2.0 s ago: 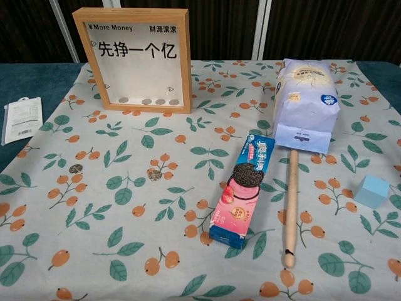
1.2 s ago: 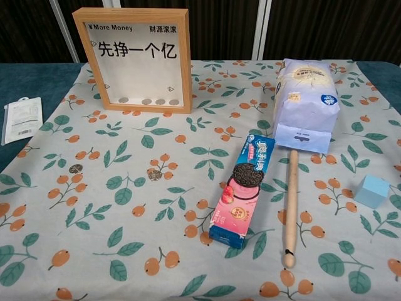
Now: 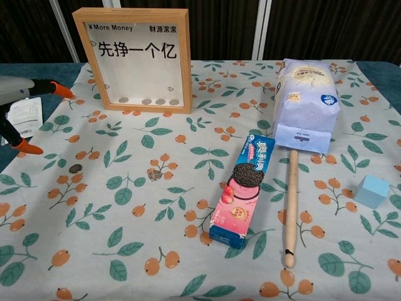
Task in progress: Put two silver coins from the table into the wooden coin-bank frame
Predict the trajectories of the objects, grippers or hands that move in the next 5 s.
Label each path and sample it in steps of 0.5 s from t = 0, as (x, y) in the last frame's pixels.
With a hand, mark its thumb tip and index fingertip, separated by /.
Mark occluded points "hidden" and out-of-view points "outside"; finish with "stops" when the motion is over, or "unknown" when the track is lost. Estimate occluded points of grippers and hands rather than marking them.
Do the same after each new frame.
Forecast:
silver coin: (76, 169) (76, 169) (76, 169) (76, 169) (76, 169) (76, 169) (78, 167) (81, 164) (83, 163) (80, 161) (80, 163)
robot hand with orange fingertips: (42, 152)/(72, 96) (60, 164)/(91, 111) (67, 170)/(99, 117) (70, 171)/(103, 118) (72, 171)/(104, 119) (73, 172)/(106, 121) (76, 171)/(108, 125) (81, 168)/(109, 132) (83, 167)/(95, 154) (83, 166)/(86, 159) (81, 166)/(81, 162)

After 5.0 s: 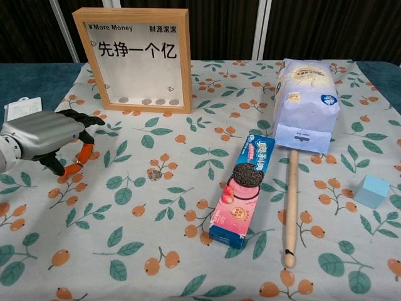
silver coin: (80, 163) (79, 156) (46, 73) (34, 15) hidden hidden (125, 4) (129, 5) (133, 6) (135, 8) (139, 28)
robot hand with orange fingertips: (81, 166)/(81, 162) (83, 159)/(83, 156) (51, 79)/(52, 75) (41, 23)/(43, 19) outside outside (126, 2)/(129, 0) (131, 5)/(135, 2) (134, 7)/(138, 3) (136, 8)/(140, 5) (137, 9)/(141, 6)

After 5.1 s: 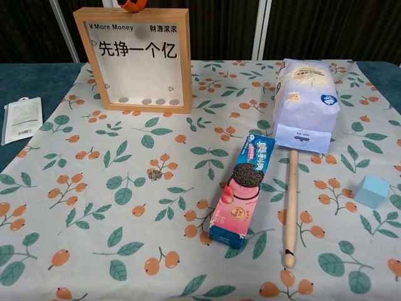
silver coin: (140, 33) (150, 101) stops
robot hand with orange fingertips: (137, 9)/(142, 6) (137, 10)/(142, 7) outside (105, 54)/(124, 25) (151, 160)/(179, 129) (166, 181)/(195, 149) (156, 179)/(185, 147) (153, 177)/(181, 145) (155, 178)/(183, 147) (156, 180)/(183, 149) (157, 181)/(178, 158)

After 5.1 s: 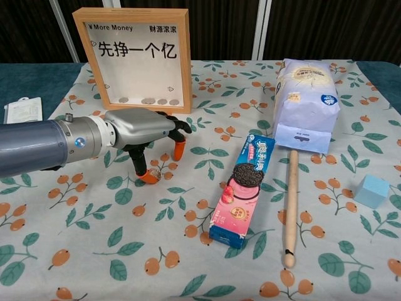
silver coin: (155, 175) (155, 175) (154, 173) (156, 169) (157, 154) (157, 114) hidden hidden hidden (130, 5) (132, 7)
robot hand with orange fingertips: (157, 181)/(177, 160) (157, 182)/(161, 167) (157, 181)/(161, 169) (157, 173)/(159, 168) (158, 158)/(159, 155) (160, 118)/(161, 114) outside outside outside (132, 4)/(135, 1) (135, 7)/(139, 4)

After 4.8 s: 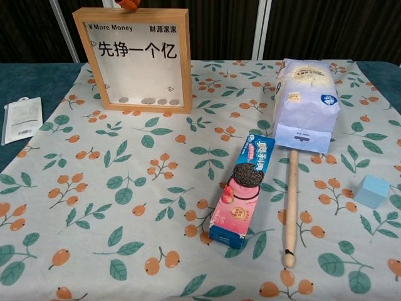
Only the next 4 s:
silver coin: (132, 7) (133, 8) (133, 7) (134, 8) (142, 27) (166, 102) stops

